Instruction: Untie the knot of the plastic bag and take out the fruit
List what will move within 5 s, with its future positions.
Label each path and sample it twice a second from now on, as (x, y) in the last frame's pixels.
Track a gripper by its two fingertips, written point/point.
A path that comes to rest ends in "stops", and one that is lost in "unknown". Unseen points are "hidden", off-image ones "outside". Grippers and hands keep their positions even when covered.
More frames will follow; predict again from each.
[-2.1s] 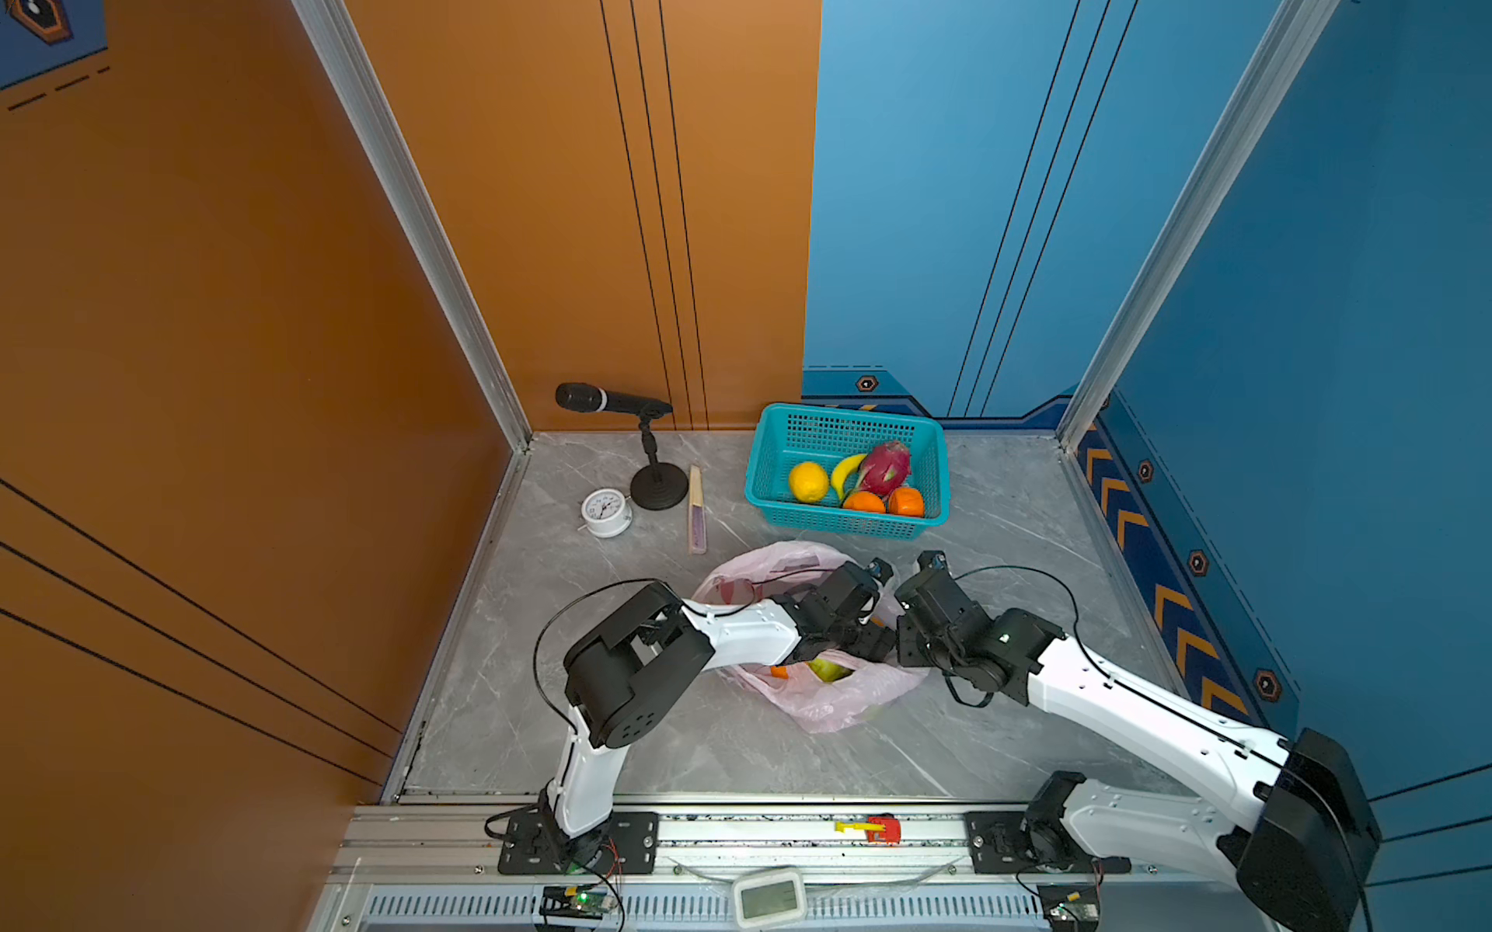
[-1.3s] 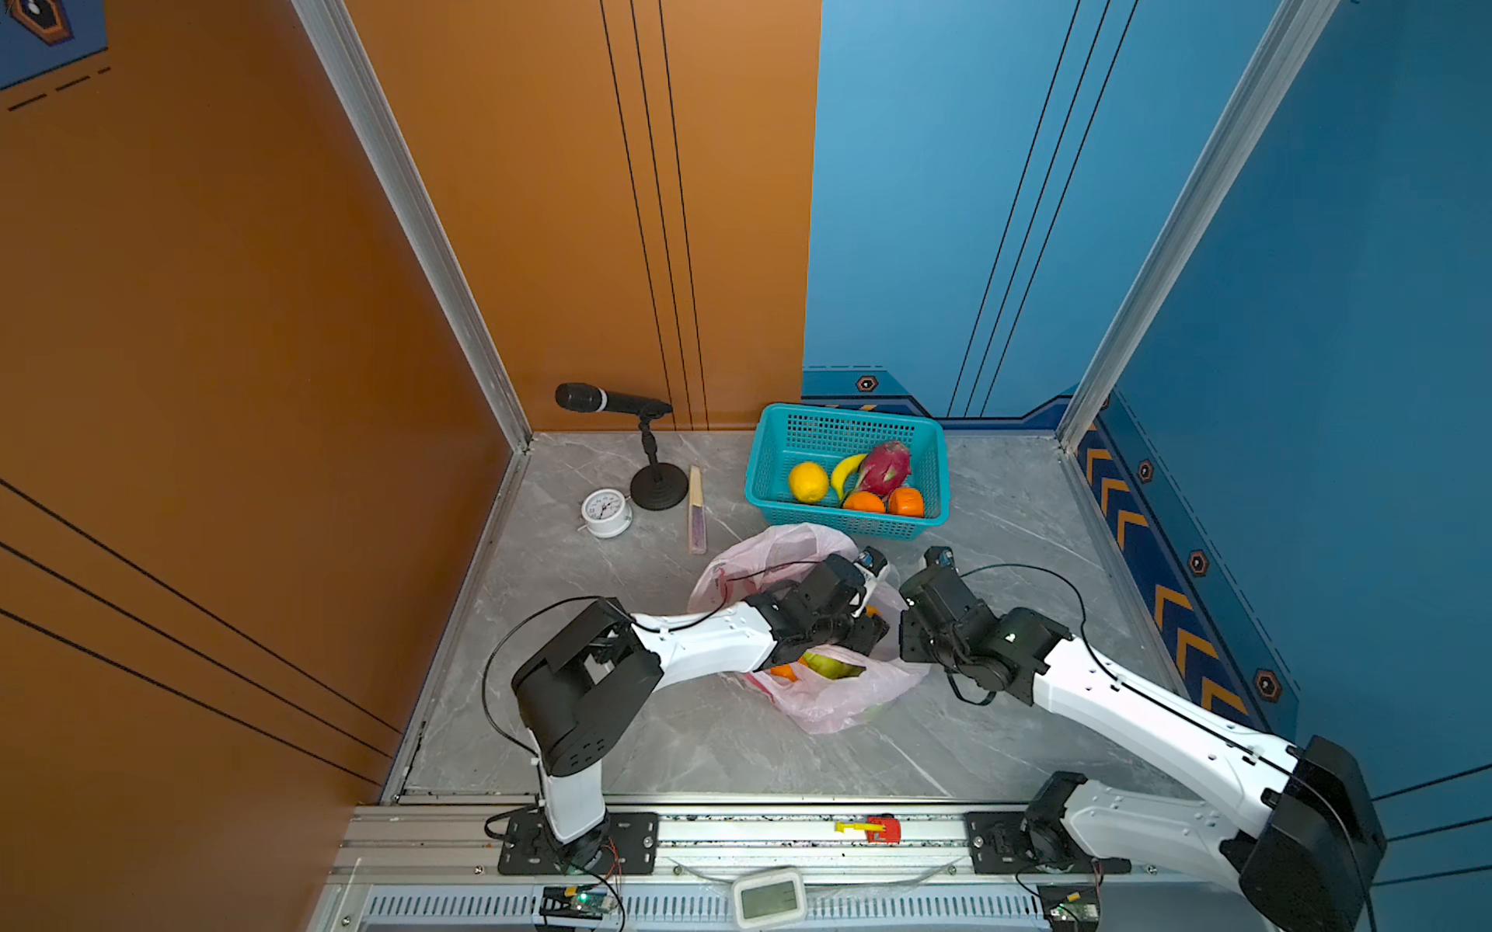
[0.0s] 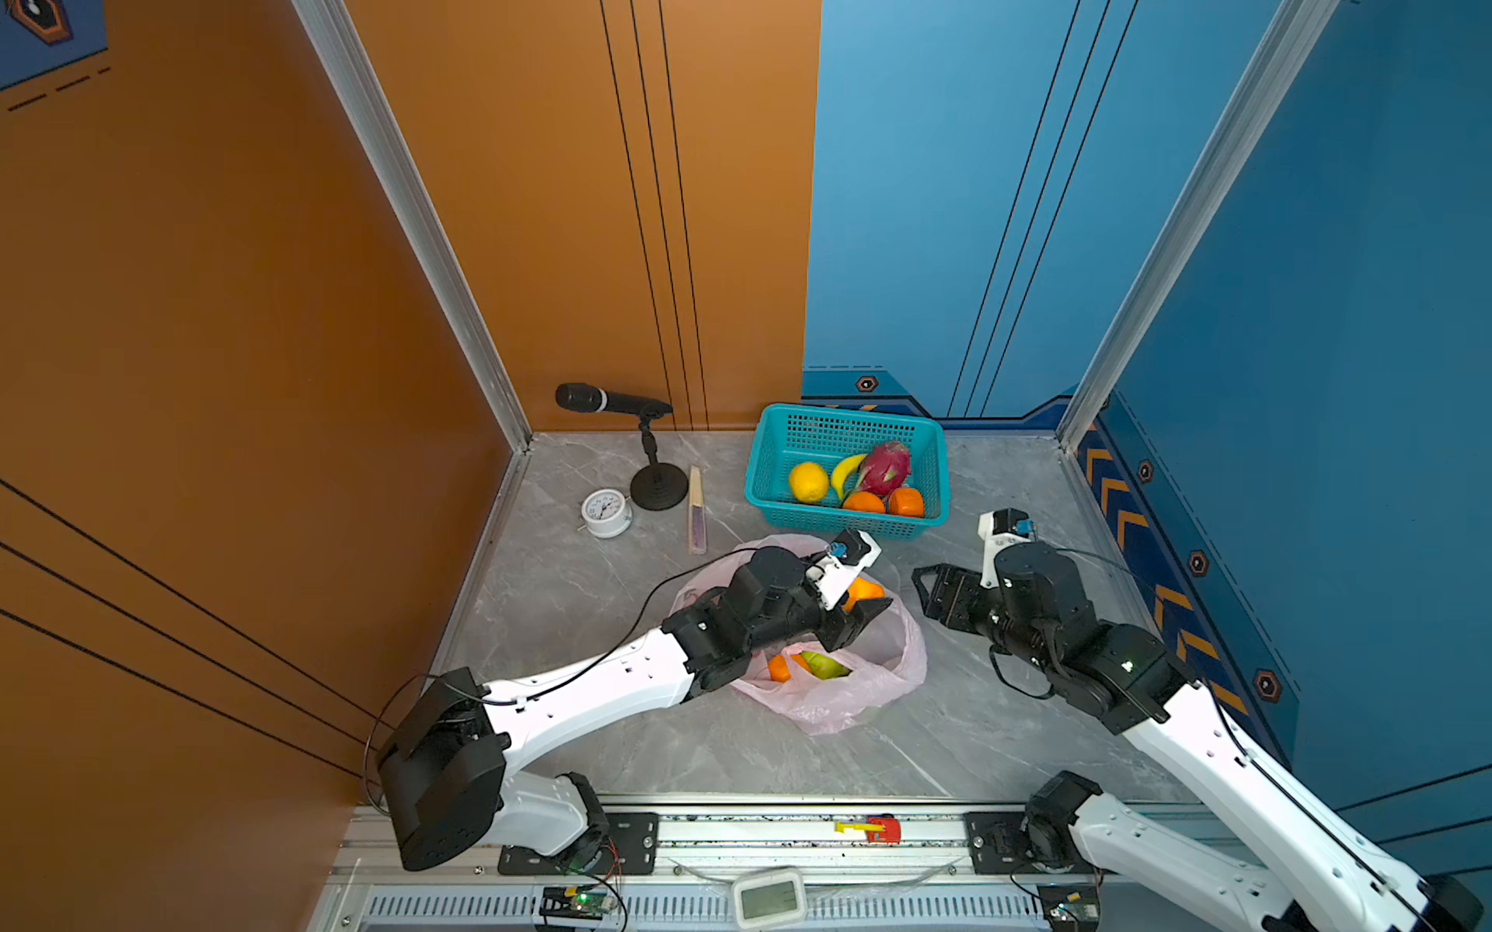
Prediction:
orange: (863, 596) (861, 600) (863, 603) (868, 587) (882, 531) (899, 459) (884, 435) (855, 436) (814, 453) (803, 465) (800, 466)
robot's left gripper: (865, 570)/(890, 603) (868, 558)/(888, 601) (876, 572)/(893, 617) (855, 554)/(885, 614) (810, 535)/(855, 598) (780, 545)/(831, 603) (773, 550)/(824, 606) (771, 543)/(823, 598) (776, 540)/(828, 593) (766, 546)/(820, 596) (761, 545)/(817, 592)
robot's right gripper: (914, 574)/(956, 584) (878, 577)/(909, 581) (842, 593)/(865, 592) (847, 579)/(863, 580) (875, 527)/(890, 532) (895, 449)/(915, 457) (884, 419)/(907, 428) (847, 426)/(869, 434) (809, 440)/(830, 447) (796, 449)/(827, 458) (808, 406)/(848, 414)

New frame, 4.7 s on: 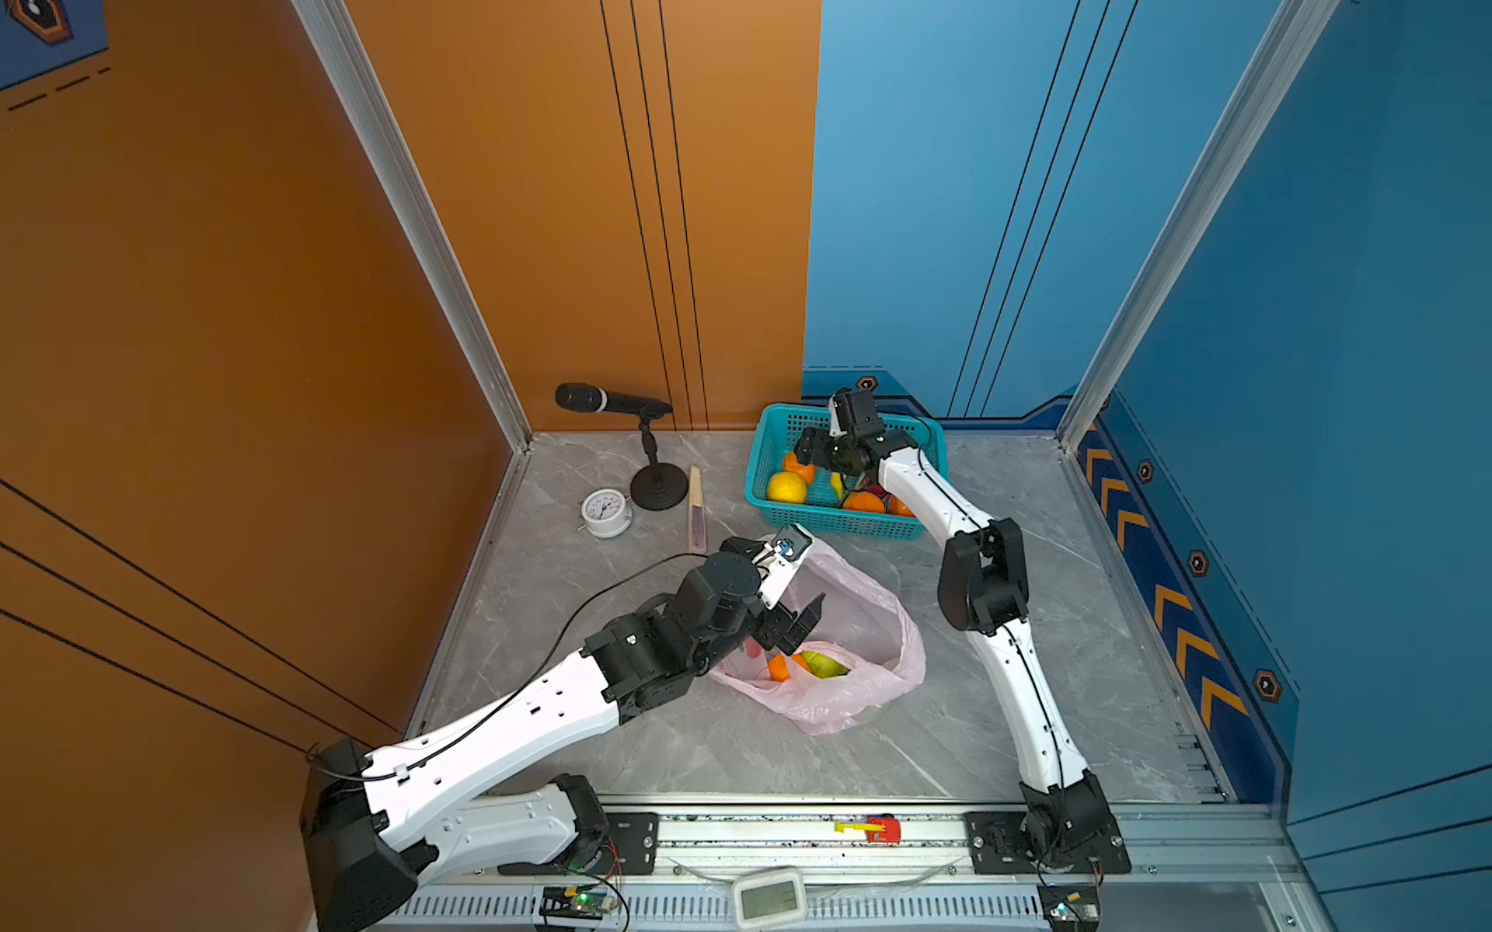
pink plastic bag: (807, 634) (807, 634) (807, 634) (804, 634) (800, 634) (796, 647) (797, 660) (801, 665) (804, 669) stops
robot's left gripper: (766, 546)/(820, 595) (758, 546)/(816, 592) (760, 565)/(817, 611) (761, 590)/(812, 629) (757, 632)/(796, 651) (768, 676)/(803, 695) (764, 645)/(812, 671) (785, 641)/(818, 656) (771, 654)/(806, 666) (768, 662)/(815, 680) (769, 661)/(816, 680)
robot's right gripper: (797, 446)/(832, 454) (830, 399)/(873, 407) (880, 455)/(929, 459) (867, 546)/(917, 538) (848, 625)/(889, 613) (850, 685)/(875, 676) (859, 722)/(883, 712) (860, 722)/(886, 711) (874, 733)/(900, 722) (876, 736)/(904, 725) (873, 710)/(910, 699)

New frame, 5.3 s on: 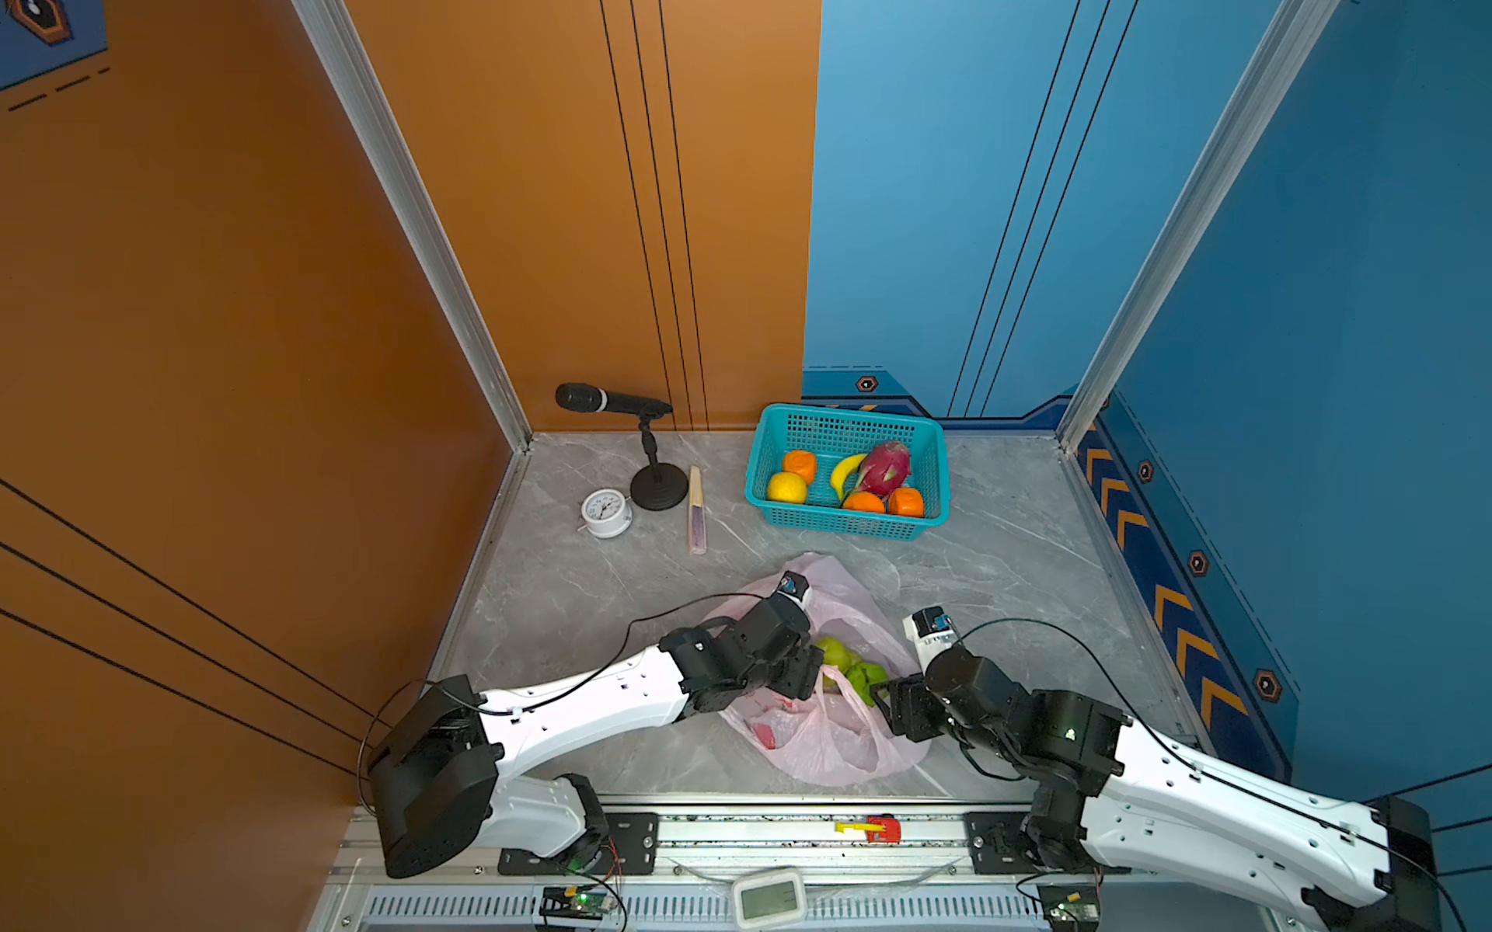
orange: hidden hidden hidden hidden hidden (804, 657) (814, 648) (823, 636) (825, 634) (825, 634) (843, 615)
robot's left gripper: (776, 641)/(819, 661) (788, 646)/(819, 664) (782, 654)/(819, 675) (775, 663)/(815, 686) (780, 662)/(812, 681) (786, 647)/(817, 666) (805, 636)/(831, 660) (822, 623)/(844, 652) (827, 620)/(848, 650) (821, 615)/(850, 654) (800, 609)/(833, 650)
robot's right gripper: (872, 691)/(909, 682) (872, 690)/(910, 681) (873, 689)/(910, 680) (873, 688)/(911, 680) (871, 687)/(911, 679) (876, 674)/(918, 674) (869, 650)/(907, 657) (838, 631)/(869, 647) (825, 625)/(852, 643) (828, 632)/(847, 644) (842, 621)/(859, 632)

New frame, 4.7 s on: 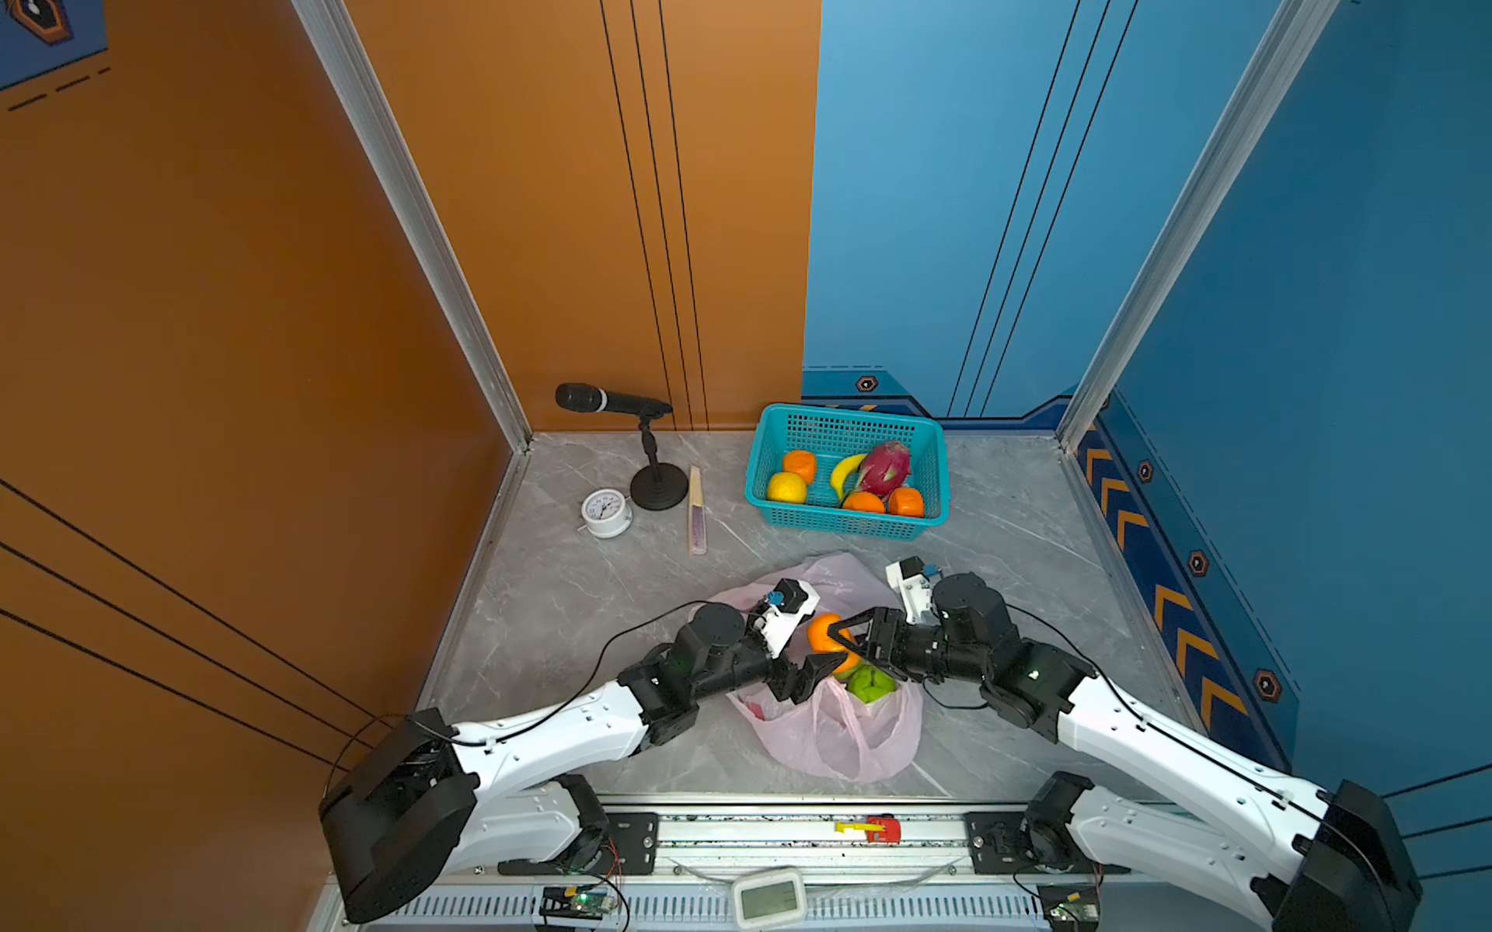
orange: (828, 636) (853, 601) (854, 544) (839, 488) (831, 477) (827, 486) stops
robot's left gripper: (813, 614)/(844, 655) (787, 605)/(823, 644) (767, 588)/(810, 626) (750, 579)/(800, 614) (745, 582)/(797, 615) (757, 572)/(809, 605) (762, 571)/(813, 603) (763, 573)/(815, 603) (768, 583)/(818, 602) (802, 612)/(841, 626) (841, 630)/(868, 641)
robot's right gripper: (831, 631)/(849, 643) (855, 611)/(872, 621) (858, 531)/(882, 536) (830, 478)/(858, 479) (822, 458)/(849, 458) (817, 483)/(841, 484) (810, 487)/(842, 488) (814, 462)/(853, 463) (851, 474)/(897, 472) (870, 566)/(919, 557) (882, 632)/(928, 626)

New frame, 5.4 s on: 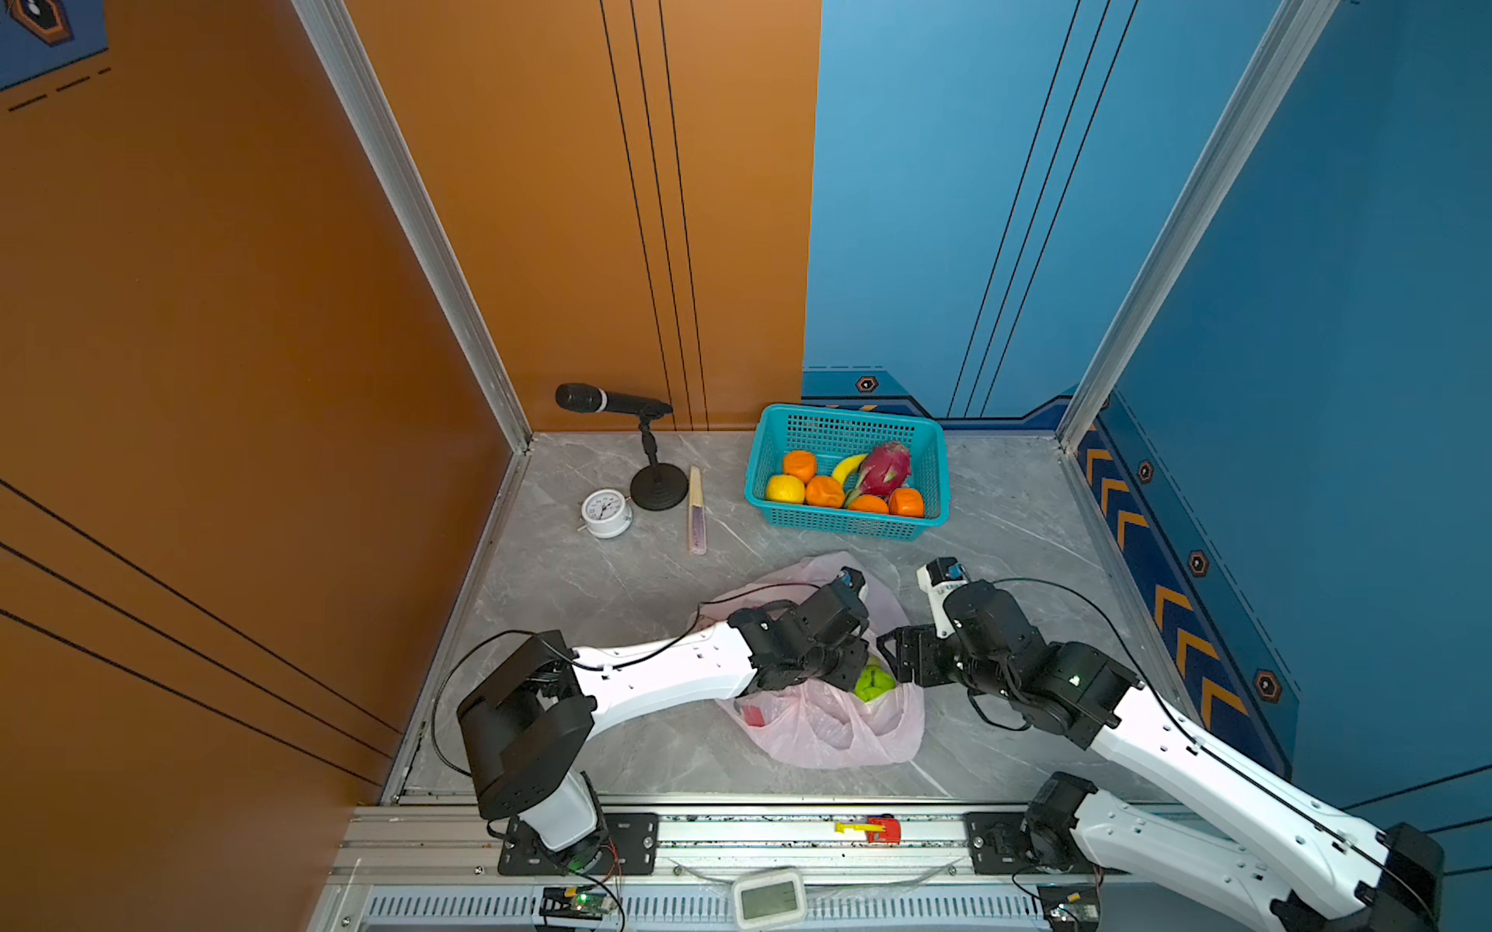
yellow-green pear: hidden hidden hidden hidden hidden (872, 653) (891, 638) (906, 621) (910, 603) (912, 591) (913, 566)
robot's left gripper: (841, 648)/(867, 660) (831, 640)/(870, 661) (838, 636)/(873, 658) (843, 640)/(872, 657) (842, 638)/(869, 656) (854, 629)/(878, 652) (877, 611)/(895, 644) (897, 587)/(913, 624) (904, 572)/(922, 611) (908, 568)/(926, 605) (870, 537)/(908, 590)
robot's right gripper: (879, 642)/(924, 637) (880, 649)/(924, 643) (879, 649)/(924, 644) (883, 651)/(931, 647) (897, 647)/(947, 648) (909, 644)/(960, 651) (919, 606)/(969, 617) (898, 586)/(924, 603) (889, 582)/(905, 601) (890, 580)/(900, 592) (897, 550)/(908, 561)

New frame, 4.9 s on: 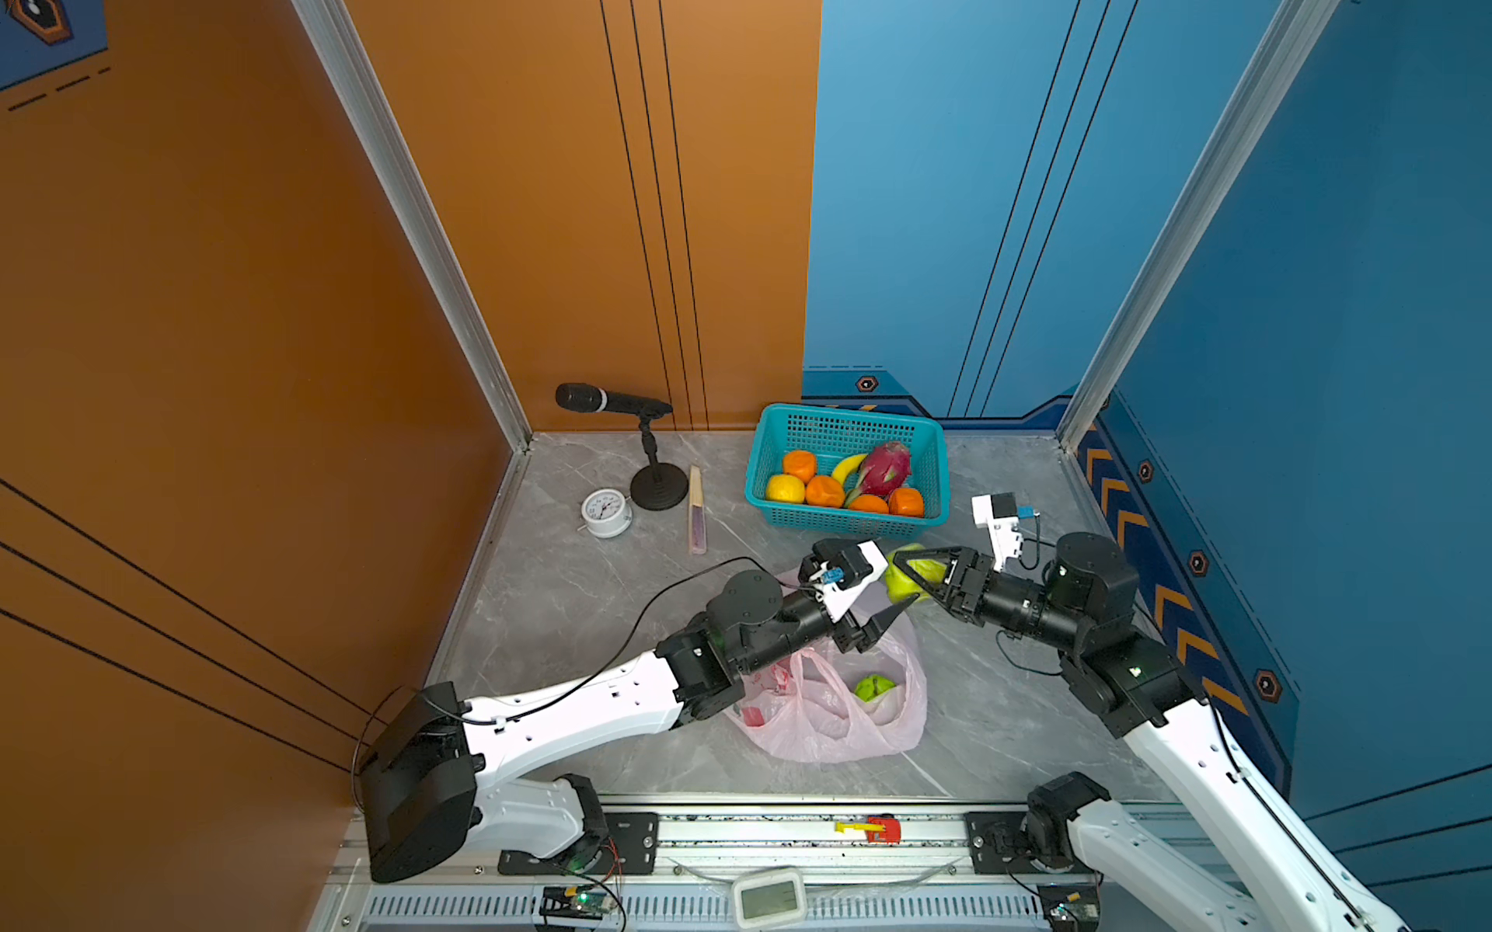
yellow-green pear: (914, 576) (904, 503) (884, 459) (861, 453) (838, 448) (831, 454) stops
robot's left gripper: (880, 541)/(915, 594) (821, 542)/(866, 596) (769, 562)/(820, 608) (731, 555)/(786, 592) (727, 561)/(780, 595) (725, 566)/(778, 597) (728, 568)/(780, 598) (726, 574)/(778, 602) (743, 589)/(790, 613) (781, 605)/(823, 627) (826, 628)/(861, 653)
robot's right gripper: (897, 558)/(907, 569) (890, 490)/(906, 499) (869, 441)/(894, 449) (831, 432)/(856, 439) (818, 432)/(844, 436) (815, 440)/(840, 446) (809, 444)/(841, 454) (811, 393)/(852, 405) (831, 390)/(878, 400) (882, 496)/(933, 502) (915, 602)/(967, 609)

